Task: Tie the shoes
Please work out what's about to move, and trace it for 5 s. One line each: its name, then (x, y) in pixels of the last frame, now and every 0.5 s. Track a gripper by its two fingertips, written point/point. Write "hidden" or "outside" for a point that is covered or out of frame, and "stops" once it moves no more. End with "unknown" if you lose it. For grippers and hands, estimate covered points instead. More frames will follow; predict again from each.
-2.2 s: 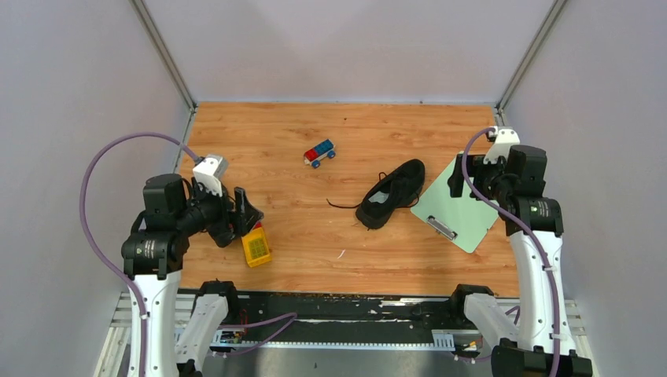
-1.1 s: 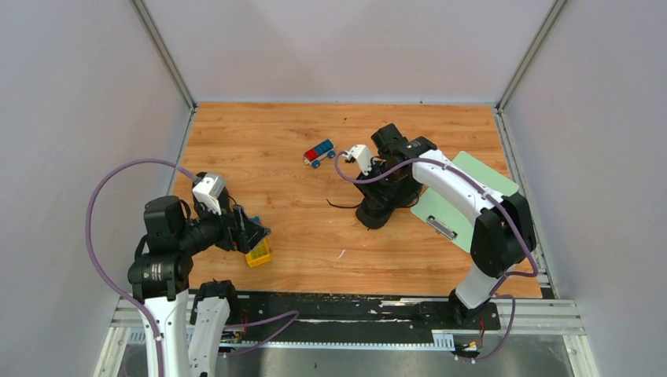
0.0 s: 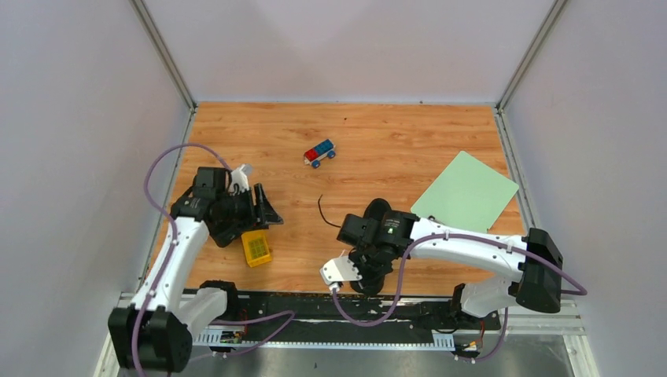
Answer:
black lace-up shoe: (372, 246) (372, 243) (373, 238) (373, 238) (373, 238) (371, 236) (366, 233) (360, 234) stops
robot's left gripper: (270, 225)/(282, 220) (298, 185)/(311, 184) (315, 188)/(325, 191) (319, 192)/(326, 194) (318, 195)/(323, 197) (323, 199)/(323, 199) (303, 166)/(303, 166) (298, 183)/(298, 183) (307, 194)/(307, 194) (314, 210)/(314, 210) (317, 220)/(317, 220)
robot's right gripper: (372, 274)/(371, 274) (371, 265)/(371, 264) (371, 264)/(370, 263) (370, 264)/(369, 263) (370, 264)/(369, 263) (369, 263)/(369, 262) (348, 252)/(348, 251) (329, 246)/(327, 240) (379, 225)/(387, 212) (378, 247)/(384, 239) (381, 219)/(381, 218)

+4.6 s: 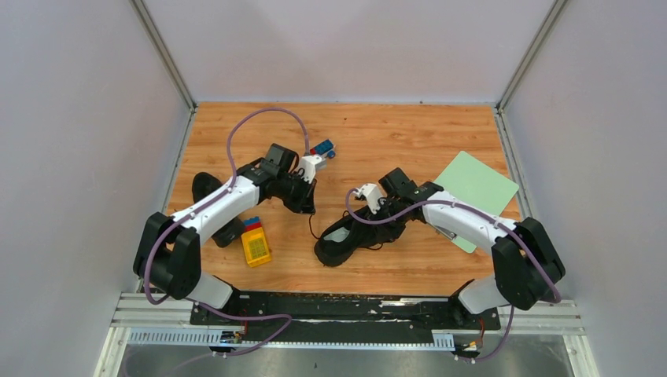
robot's left gripper: (315, 212)/(315, 212) (322, 224)/(322, 224) (325, 225)/(325, 225) (325, 223)/(325, 223) (328, 223)/(328, 223) (339, 238)/(339, 238) (336, 206)/(336, 206) (337, 169)/(337, 169) (335, 145)/(335, 145) (334, 143)/(334, 143) (315, 158)/(324, 172)
robot's right gripper: (379, 242)/(380, 240) (379, 203)/(379, 203) (376, 200)/(376, 199) (387, 228)/(395, 217) (377, 214)/(391, 217) (367, 202)/(379, 209) (392, 180)/(406, 171) (363, 168)/(373, 158) (332, 169)/(339, 163) (324, 160)/(325, 160) (338, 156)/(338, 155)

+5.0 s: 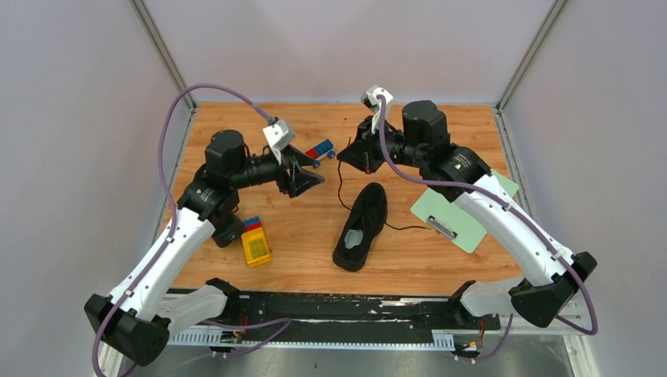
robot's left gripper: (317, 162)/(325, 177) (337, 170)/(340, 184) (345, 173)/(345, 174) (346, 174)/(346, 174) (344, 183)/(344, 183) (345, 181)/(345, 181) (346, 183)/(346, 183) (346, 183)/(346, 183) (348, 179)/(348, 179) (359, 168)/(359, 168) (367, 171)/(367, 171)
robot's right gripper: (338, 156)/(339, 155) (339, 158)/(339, 157) (340, 157)/(340, 156) (387, 170)/(402, 163) (426, 206)/(440, 211) (424, 226)/(431, 231) (423, 225)/(430, 230) (421, 226)/(426, 229) (425, 200)/(426, 200) (396, 175)/(396, 174) (382, 156)/(383, 155)

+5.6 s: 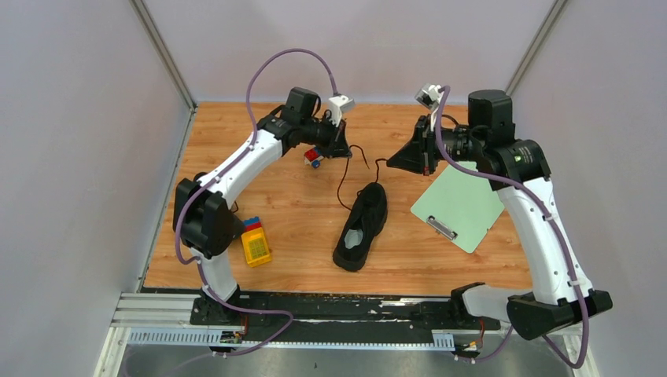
robot's left gripper: (353, 156)/(353, 156) (364, 175)/(364, 175) (363, 187)/(363, 187) (366, 180)/(367, 183) (369, 180)/(370, 183) (359, 180)/(363, 187) (321, 214)/(334, 211) (335, 217)/(345, 207) (355, 207)/(355, 207) (359, 182)/(359, 182) (356, 186)/(356, 186)
robot's right gripper: (387, 162)/(388, 162) (373, 152)/(374, 152) (373, 145)/(374, 145) (374, 147)/(375, 146) (377, 144)/(378, 143) (381, 149)/(381, 149) (382, 149)/(382, 149) (383, 149)/(384, 149) (383, 150)/(384, 150) (381, 143)/(382, 142) (374, 151)/(375, 151)

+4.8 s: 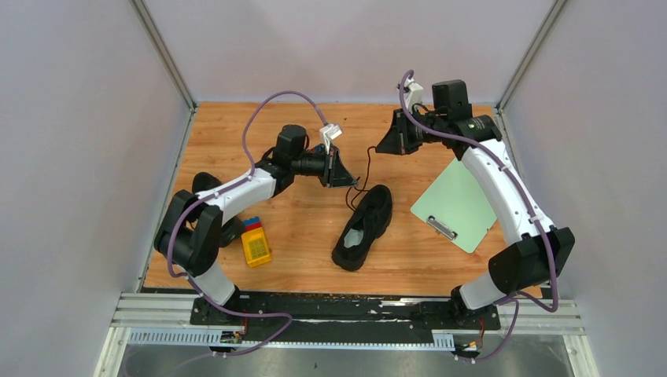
robot's right gripper: (377, 149)/(377, 149) (370, 153)/(370, 152) (367, 151)/(368, 151) (367, 151)/(367, 151) (366, 149)/(366, 149) (370, 149)/(373, 148) (392, 189)/(397, 177) (371, 200)/(373, 186) (360, 194)/(360, 192) (372, 182)/(372, 181) (367, 201)/(370, 187)

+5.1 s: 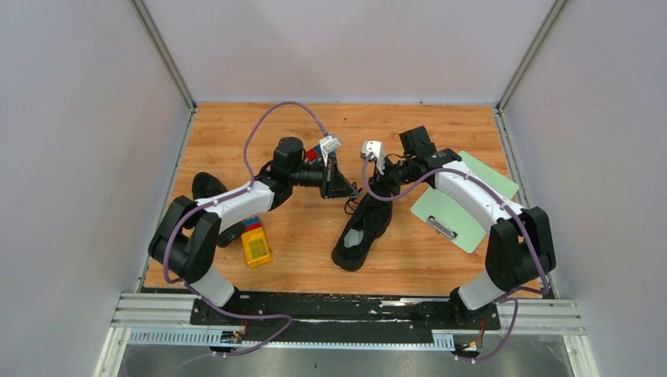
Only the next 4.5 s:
robot's right gripper: (365, 203)/(368, 188) (356, 198)/(357, 188) (361, 182)/(361, 182) (362, 202)/(366, 190) (355, 196)/(360, 184) (356, 189)/(357, 188) (371, 180)/(372, 179) (368, 197)/(368, 197) (358, 200)/(358, 200) (356, 201)/(356, 200)

